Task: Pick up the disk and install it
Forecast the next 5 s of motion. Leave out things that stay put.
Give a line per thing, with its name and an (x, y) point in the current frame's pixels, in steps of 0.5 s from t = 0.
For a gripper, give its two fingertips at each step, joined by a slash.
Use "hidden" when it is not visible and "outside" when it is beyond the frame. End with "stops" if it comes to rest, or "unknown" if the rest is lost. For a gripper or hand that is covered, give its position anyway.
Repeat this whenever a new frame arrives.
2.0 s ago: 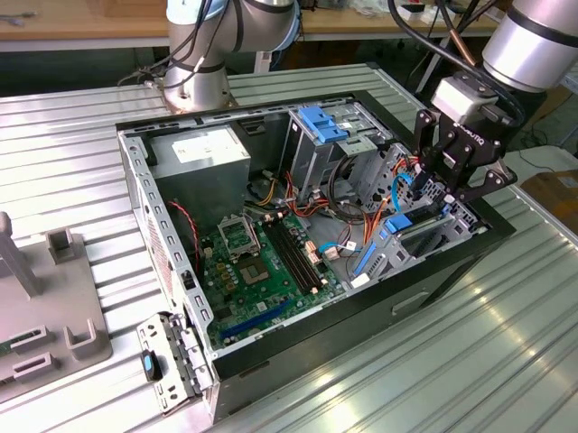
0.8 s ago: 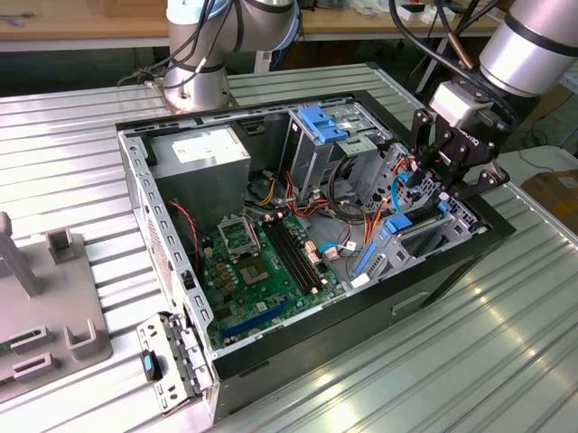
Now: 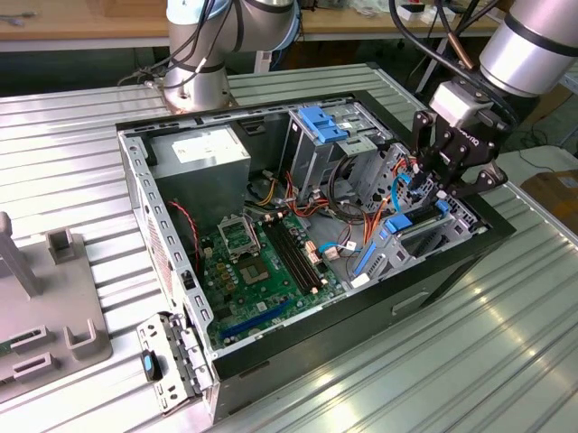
gripper: (417, 186)/(431, 200) (422, 192)/(425, 195) (423, 193)/(424, 194) (420, 190)/(426, 196) (415, 184)/(428, 198) (413, 181)/(425, 195) (418, 186)/(420, 190) (416, 187)/(419, 190) (419, 190)/(422, 193) (423, 194)/(426, 197) (424, 196)/(427, 199)

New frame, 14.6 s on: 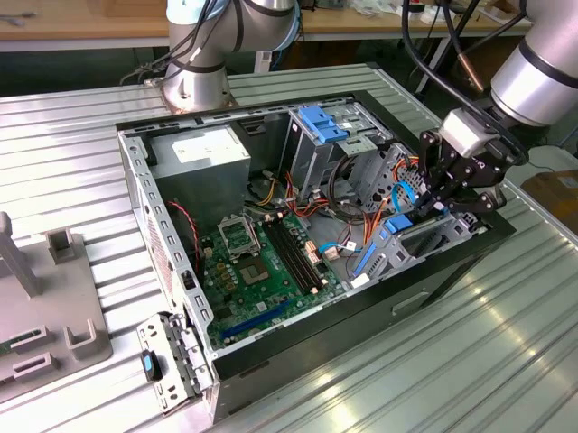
gripper: (425, 207)/(428, 210) (424, 208)/(427, 211) (424, 207)/(427, 212) (422, 202)/(432, 213) (428, 194)/(438, 205) (432, 188)/(443, 199) (434, 186)/(444, 197) stops

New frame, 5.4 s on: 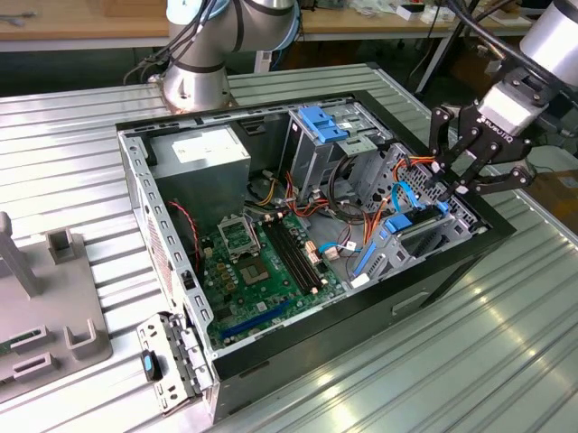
gripper: (435, 185)/(447, 195) (434, 186)/(447, 196) (433, 187)/(446, 196) (432, 188)/(445, 195) (434, 185)/(448, 192) (437, 179)/(450, 186) (438, 174)/(451, 181) stops

